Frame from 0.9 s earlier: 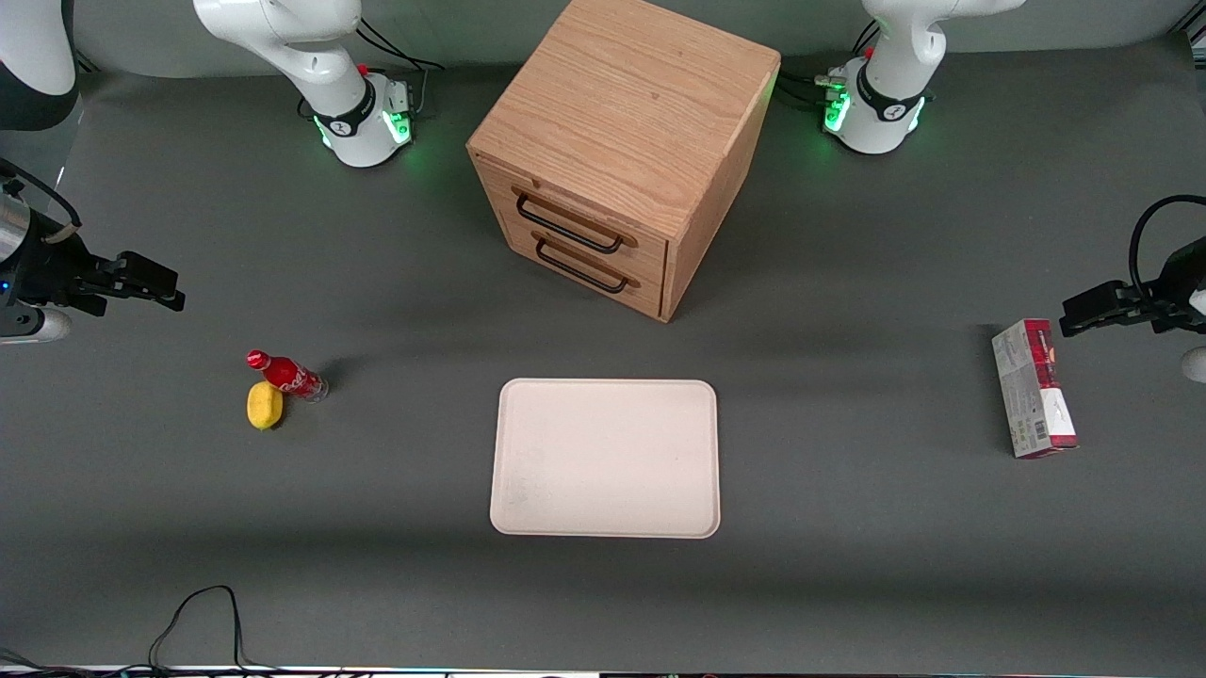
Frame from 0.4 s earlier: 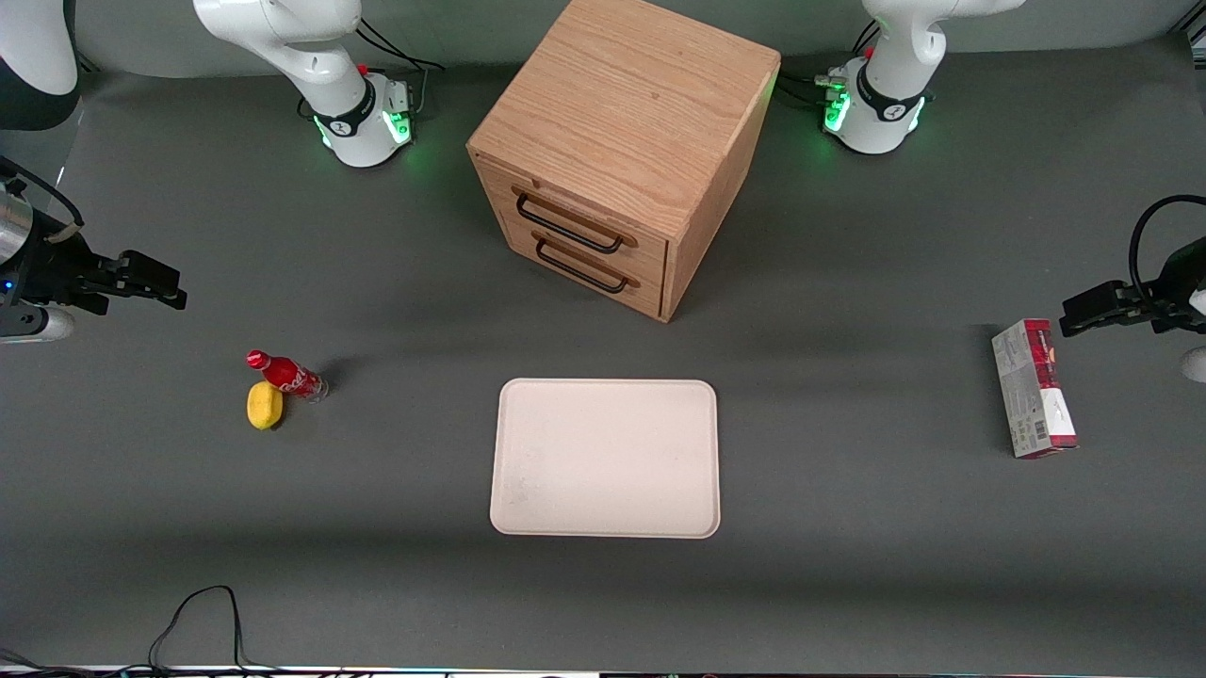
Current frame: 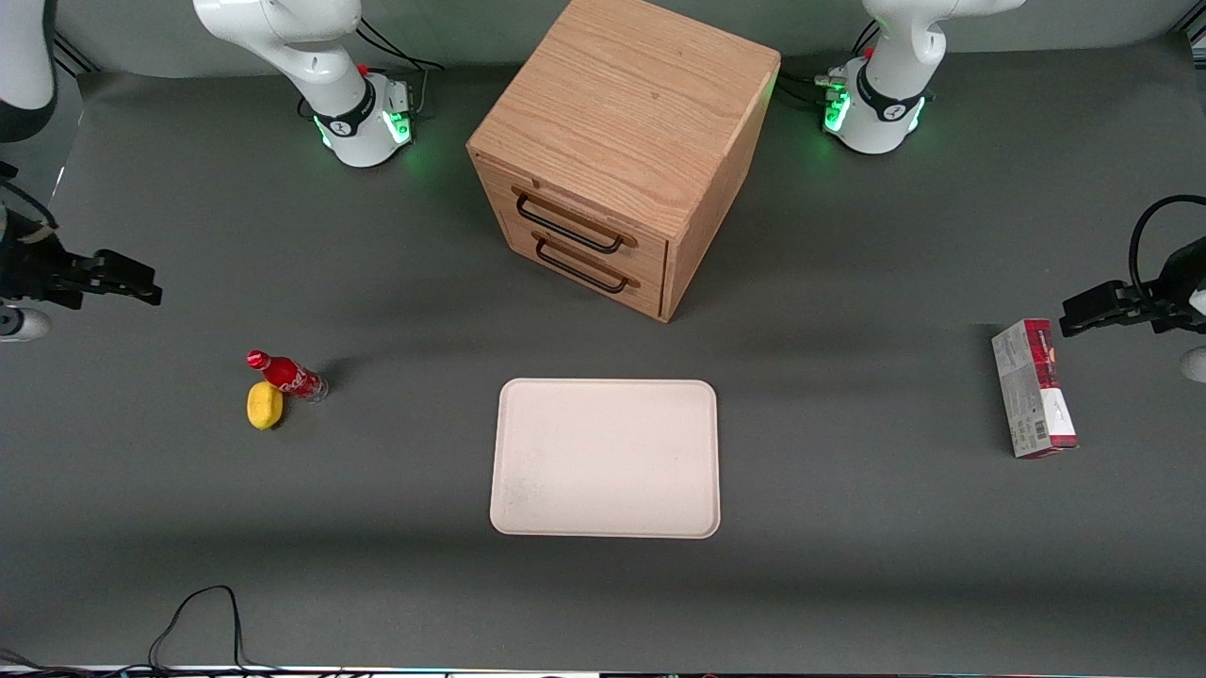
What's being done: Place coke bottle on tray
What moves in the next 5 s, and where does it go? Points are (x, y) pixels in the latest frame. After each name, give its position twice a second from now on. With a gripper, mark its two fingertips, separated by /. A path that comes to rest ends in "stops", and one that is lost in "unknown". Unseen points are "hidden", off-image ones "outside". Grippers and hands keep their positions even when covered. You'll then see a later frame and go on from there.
red coke bottle: (288, 377) (288, 377) (288, 377) (288, 377) (288, 377) (288, 377) (288, 377) (288, 377) (256, 365) (188, 331) (209, 344)
gripper: (84, 302)/(156, 298) (88, 287)/(158, 283) (136, 319)/(200, 315) (194, 345)/(251, 341) (228, 369)/(282, 364) (236, 375)/(290, 369) (235, 369)/(288, 362) (256, 365)/(279, 362) (242, 362)/(261, 359) (142, 319)/(165, 315) (97, 284)/(124, 279)

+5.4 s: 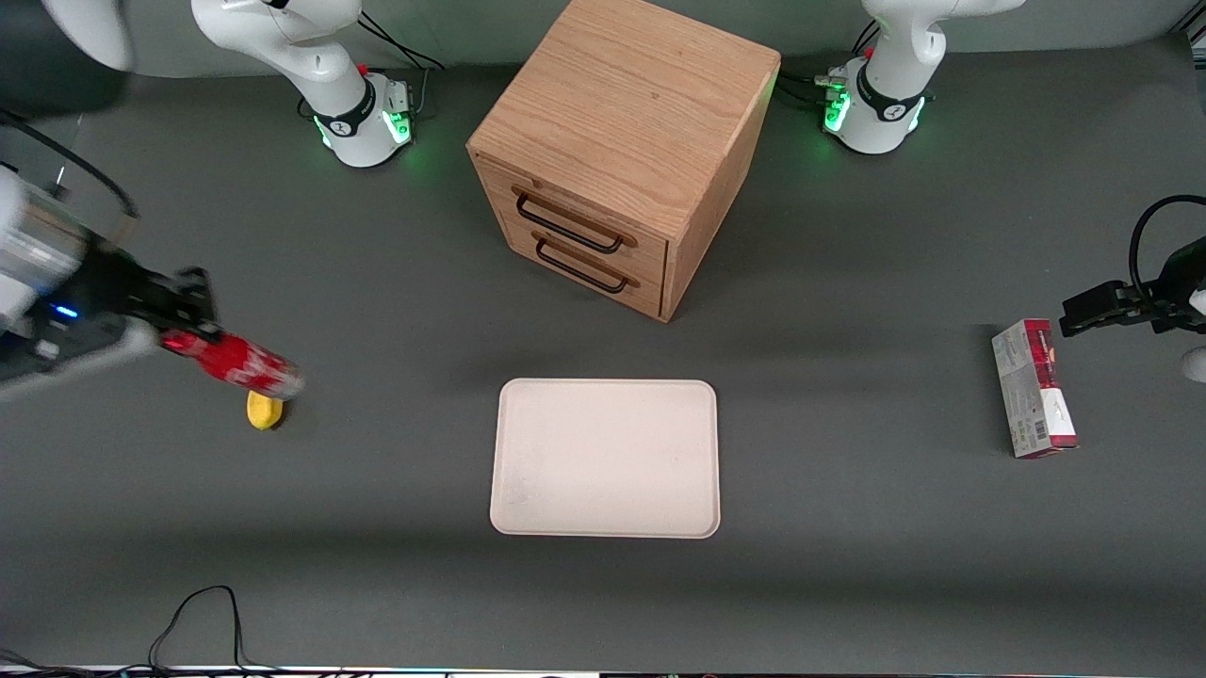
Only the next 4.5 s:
red coke bottle: (237, 362) (371, 385) (473, 410) (487, 437) (501, 463) (513, 484) stops
gripper: (188, 346)/(216, 336) (385, 375)/(410, 365) (450, 404)/(474, 394) (493, 471)/(513, 463) (496, 479)/(520, 470) (464, 476)/(524, 453) (350, 386)/(425, 365) (183, 329)/(265, 322) (107, 313)/(184, 309) (104, 314)/(180, 311)

